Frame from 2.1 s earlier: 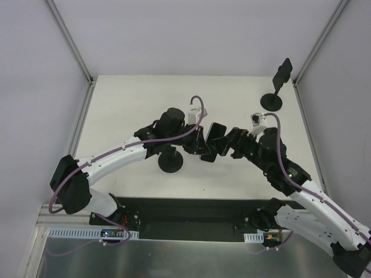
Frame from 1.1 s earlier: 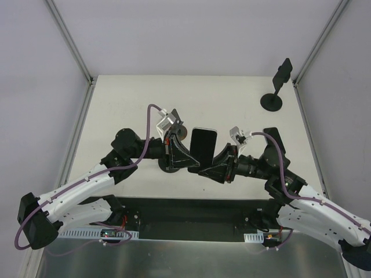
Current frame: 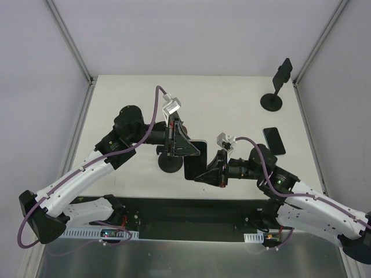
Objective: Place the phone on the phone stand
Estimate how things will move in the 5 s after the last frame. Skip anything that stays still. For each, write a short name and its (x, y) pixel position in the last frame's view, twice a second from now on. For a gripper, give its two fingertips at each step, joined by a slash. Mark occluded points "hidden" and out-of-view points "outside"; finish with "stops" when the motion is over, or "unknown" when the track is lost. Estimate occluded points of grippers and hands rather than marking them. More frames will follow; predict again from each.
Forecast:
black phone with silver edge: (195, 160) (183, 156) (143, 145) (140, 148) (143, 149) (168, 154) (195, 160) (210, 165) (208, 162) (200, 158) (201, 148)
phone stand with black round base: (169, 159) (169, 159) (169, 159) (169, 159) (169, 159) (183, 165) (190, 168) (191, 170) (191, 169) (192, 165) (201, 150)
robot's left gripper: (200, 150)/(201, 152) (188, 146)/(188, 147) (142, 135)/(143, 136) (141, 139)/(142, 139) (145, 140)/(146, 140) (169, 147)/(169, 148) (199, 156)/(199, 158) (214, 162)/(214, 163) (214, 157)/(213, 158) (205, 152)/(205, 153) (206, 147)/(207, 148)
robot's right gripper: (194, 177)/(195, 177) (191, 173)/(201, 160) (172, 161)/(187, 155) (169, 152)/(177, 150) (175, 152)/(177, 151) (191, 155)/(192, 155) (205, 156)/(206, 156) (205, 155)/(205, 154) (205, 155)/(205, 155) (206, 152)/(206, 152) (218, 148)/(219, 148)

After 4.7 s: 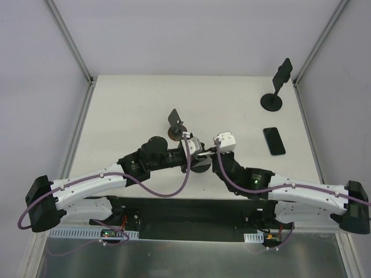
black phone with silver edge: (202, 158) (200, 140) (197, 151) (200, 168) (206, 169) (205, 168) (201, 165) (244, 128) (282, 103) (289, 98) (289, 96)
phone stand with black round base: (201, 160) (201, 143) (199, 155) (200, 176) (204, 175) (203, 175) (201, 173) (245, 141) (280, 120) (287, 116) (286, 114)
robot's left gripper: (204, 152)/(204, 153) (208, 142)/(209, 143) (199, 147)/(200, 149) (202, 166)/(202, 167) (210, 165)/(209, 167) (206, 148)/(205, 167) (180, 111)/(189, 128) (171, 120)/(182, 133) (172, 122)/(184, 137) stops
robot's right gripper: (212, 153)/(212, 152) (209, 152)/(221, 151) (221, 156)/(240, 145) (207, 175)/(216, 158) (209, 178)/(215, 164) (206, 177)/(212, 164) (205, 166)/(207, 163) (247, 128)/(251, 128) (290, 105)/(294, 106) (298, 92)/(302, 93) (292, 98)/(296, 99)

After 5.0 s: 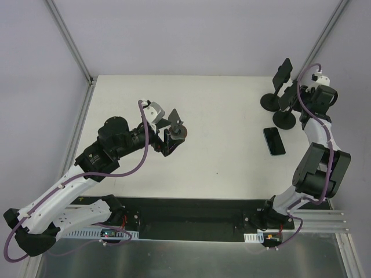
black phone with silver edge: (289, 96) (280, 99) stops
phone stand with black round base: (286, 114) (278, 115) stops
black phone: (274, 141) (272, 143) (272, 143) (272, 143) (270, 143) (261, 149) (254, 155) stops
phone stand with brown round base: (177, 126) (177, 126) (177, 126) (177, 126) (177, 126) (177, 126) (177, 126) (177, 127) (191, 144) (205, 165) (199, 168)
robot's left gripper: (172, 122)/(185, 138) (170, 120)/(184, 136) (171, 121)/(184, 136) (173, 122)/(185, 137) (173, 122)/(186, 137) (169, 119)/(183, 131) (161, 121)/(172, 124) (173, 117)/(173, 117) (189, 126)/(189, 127) (204, 153)/(204, 154) (203, 154)/(203, 154)
robot's right gripper: (292, 99)/(296, 100) (284, 101)/(288, 102) (281, 95)/(299, 101) (285, 133)/(290, 139) (281, 124)/(287, 134) (252, 132)/(258, 141) (241, 133)/(252, 141) (223, 143)/(236, 145) (215, 141)/(223, 137) (210, 152)/(213, 147) (213, 161)/(216, 152)

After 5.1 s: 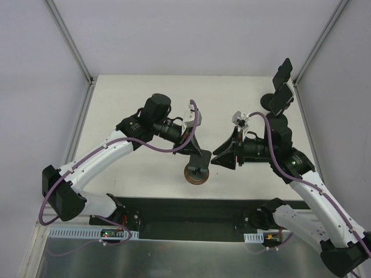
black phone: (254, 155) (254, 155) (254, 155) (254, 155) (254, 155) (254, 155) (254, 155) (254, 155) (254, 155) (234, 154) (233, 153)
phone stand with brown round base: (198, 168) (197, 172) (219, 156) (252, 143) (282, 133) stops
robot's left gripper: (204, 154)/(204, 155) (204, 155)/(204, 156) (193, 126)/(200, 142) (185, 117)/(196, 131) (185, 118)/(197, 132) (187, 119)/(198, 134) (188, 120)/(199, 134) (189, 120)/(199, 134) stops
robot's right gripper: (211, 161)/(213, 153) (201, 158)/(201, 157) (216, 150)/(216, 150) (282, 130)/(282, 130) (293, 124)/(293, 124) (290, 124)/(295, 126) (292, 126)/(310, 138) (259, 147)/(274, 159) (258, 146)/(272, 158) (230, 154)/(244, 161) (228, 140)/(245, 137)

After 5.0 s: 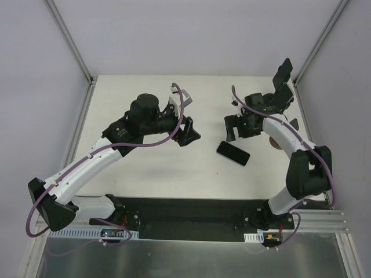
black phone: (233, 153) (233, 153) (233, 153) (231, 155) (228, 157) (224, 159) (222, 159) stops
robot's right gripper: (228, 141)/(245, 137) (227, 153)/(240, 144) (225, 156)/(236, 146) (222, 159)/(233, 148) (219, 158)/(231, 150) (215, 155)/(228, 153) (213, 150)/(224, 149) (210, 153)/(228, 149) (209, 158)/(227, 153) (209, 158)/(226, 153) (212, 156)/(225, 153)

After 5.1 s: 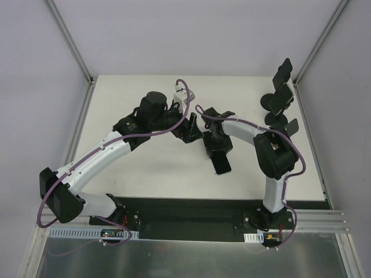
black phone: (220, 159) (219, 153) (214, 144) (213, 136) (225, 138) (245, 138) (277, 134) (291, 128) stops
robot's left gripper: (193, 125)/(204, 135) (195, 127)/(205, 136) (202, 140)/(211, 146) (207, 148)/(208, 148) (216, 158)/(216, 158) (216, 153)/(221, 162) (206, 137)/(215, 150) (205, 137)/(214, 150) (205, 138)/(214, 151) (206, 140)/(215, 152) (207, 141)/(216, 153)
robot's right gripper: (212, 156)/(225, 153) (212, 147)/(225, 147) (210, 136)/(221, 141) (211, 130)/(218, 136) (227, 137)/(234, 135) (235, 142)/(236, 141) (289, 132)/(290, 132) (297, 119)/(299, 119) (291, 120)/(293, 121) (292, 120)/(293, 120) (292, 122)/(309, 125)

